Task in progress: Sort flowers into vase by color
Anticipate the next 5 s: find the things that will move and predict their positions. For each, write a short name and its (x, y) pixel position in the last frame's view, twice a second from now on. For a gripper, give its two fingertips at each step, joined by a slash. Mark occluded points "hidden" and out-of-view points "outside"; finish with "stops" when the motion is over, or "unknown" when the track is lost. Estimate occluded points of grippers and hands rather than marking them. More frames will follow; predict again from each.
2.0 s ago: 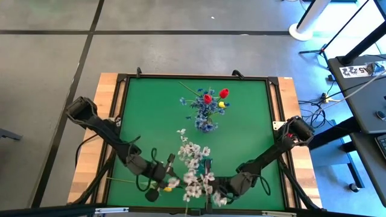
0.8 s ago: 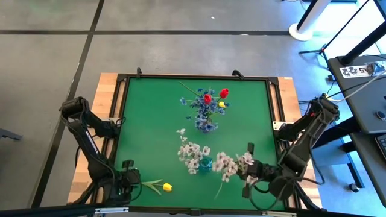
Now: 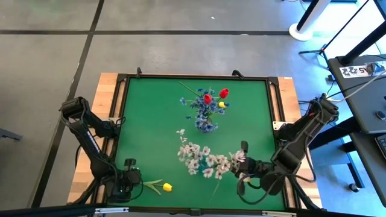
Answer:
white blossom branch: (222, 168) (224, 166) (215, 163) (213, 163) (212, 163) (210, 163) stops
yellow tulip: (150, 184) (150, 184) (150, 184) (151, 185) (152, 185) (154, 186) (164, 189) (175, 192) (186, 195) (186, 197) (195, 198)
robot's left gripper: (139, 180)/(137, 185) (140, 185)/(139, 191) (141, 181)/(140, 186) (145, 184)/(144, 190) (148, 185)/(146, 191) (152, 183)/(150, 188) (157, 177)/(157, 178) (173, 195)/(173, 195) (187, 197)/(187, 197) (186, 199)/(185, 199) (188, 195)/(187, 196)
robot's right gripper: (219, 165)/(219, 164) (220, 162)/(220, 162) (214, 160)/(215, 159) (214, 167)/(216, 155) (215, 166)/(217, 154) (217, 170)/(218, 158) (237, 169)/(237, 157) (231, 194)/(231, 183) (197, 198)/(199, 186) (188, 201)/(188, 192) (188, 196)/(188, 193)

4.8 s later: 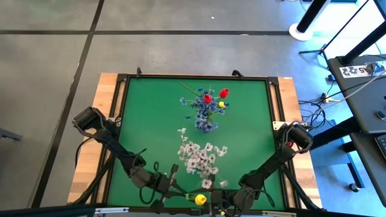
yellow tulip: (189, 197) (203, 200) (259, 187) (233, 171) (216, 167) stops
robot's left gripper: (187, 196)/(187, 196) (181, 190)/(179, 196) (170, 191)/(167, 197) (170, 190)/(168, 195) (169, 190)/(167, 195) (169, 190)/(167, 195) (169, 190)/(167, 195) (170, 188)/(168, 193) (181, 172)/(180, 177) (183, 166)/(182, 171) (186, 160)/(185, 164)
robot's right gripper: (188, 199)/(188, 192) (196, 200)/(196, 199) (248, 188)/(248, 187) (228, 170)/(228, 169) (214, 167)/(214, 166) (219, 177)/(218, 169) (243, 152)/(248, 141) (227, 138)/(231, 129) (225, 120)/(229, 112) (223, 107)/(228, 100) (218, 105)/(223, 96)

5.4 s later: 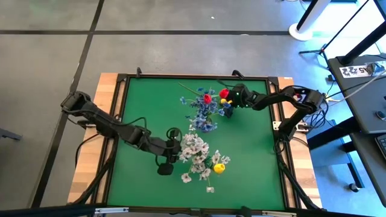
yellow tulip: (207, 98) (209, 111) (205, 111) (204, 110) (204, 109) (203, 109) (195, 107) (163, 95) (141, 127) (128, 173) (137, 212)
robot's left gripper: (188, 154)/(188, 158) (176, 118)/(176, 123) (188, 117)/(188, 120) (191, 112)/(191, 115) (196, 110)/(196, 114) (195, 106)/(196, 110) (192, 110)/(192, 110) (160, 93)/(160, 93) (146, 114)/(146, 114) (158, 176)/(158, 176) outside
robot's right gripper: (221, 104)/(223, 99) (228, 111)/(229, 110) (223, 112)/(224, 110) (220, 113)/(221, 111) (218, 110)/(219, 109) (217, 111)/(217, 109) (216, 111)/(217, 107) (228, 104)/(231, 93) (226, 124)/(225, 112) (228, 156)/(225, 143) (233, 195)/(228, 181)

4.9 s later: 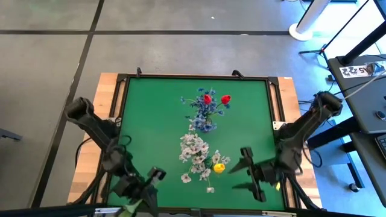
yellow tulip: (213, 166) (213, 166) (213, 166) (213, 166) (213, 166) (213, 165) (212, 165) (207, 163) (206, 165) (207, 172) (200, 173)
yellow tulip: (128, 212) (170, 213) (181, 213) (191, 213) (202, 213) (218, 197) (230, 181) (220, 170) (212, 169) (216, 185) (221, 193)
robot's left gripper: (155, 215)/(155, 215) (185, 214)/(185, 214) (202, 209)/(202, 209) (203, 209)/(203, 209) (196, 208)/(195, 212) (188, 202)/(186, 210) (188, 197)/(187, 204) (189, 197)/(187, 204) (179, 198)/(177, 206) (179, 190)/(177, 197) (183, 185)/(181, 192)
robot's right gripper: (232, 187)/(228, 173) (220, 214)/(217, 200) outside/(199, 207) outside/(188, 210) outside/(203, 216) (224, 198)/(225, 198) (217, 176)/(217, 176) (210, 166)/(210, 166) (201, 164)/(203, 159) (222, 179)/(224, 163) (227, 174)/(229, 160)

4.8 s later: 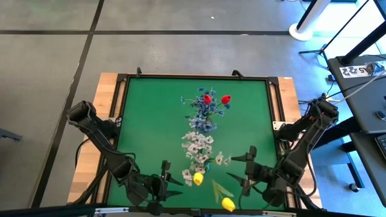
yellow tulip: (221, 193) (221, 193) (217, 186) (212, 178) stops
robot's left gripper: (183, 185)/(181, 192) (178, 185)/(177, 192) (178, 185)/(177, 191) (176, 181)/(175, 188) (163, 157)/(163, 163) (170, 127)/(171, 131) (169, 113)/(170, 117) (160, 122)/(160, 127) (157, 121)/(156, 126) (153, 124)/(152, 130) (153, 124)/(152, 129)
robot's right gripper: (226, 172)/(229, 159) (230, 196)/(229, 183) (211, 184)/(214, 173) (208, 177)/(211, 166) (225, 179)/(226, 168) (227, 140)/(228, 139) (225, 115)/(225, 115) (238, 117)/(238, 117) (240, 119)/(240, 119) stops

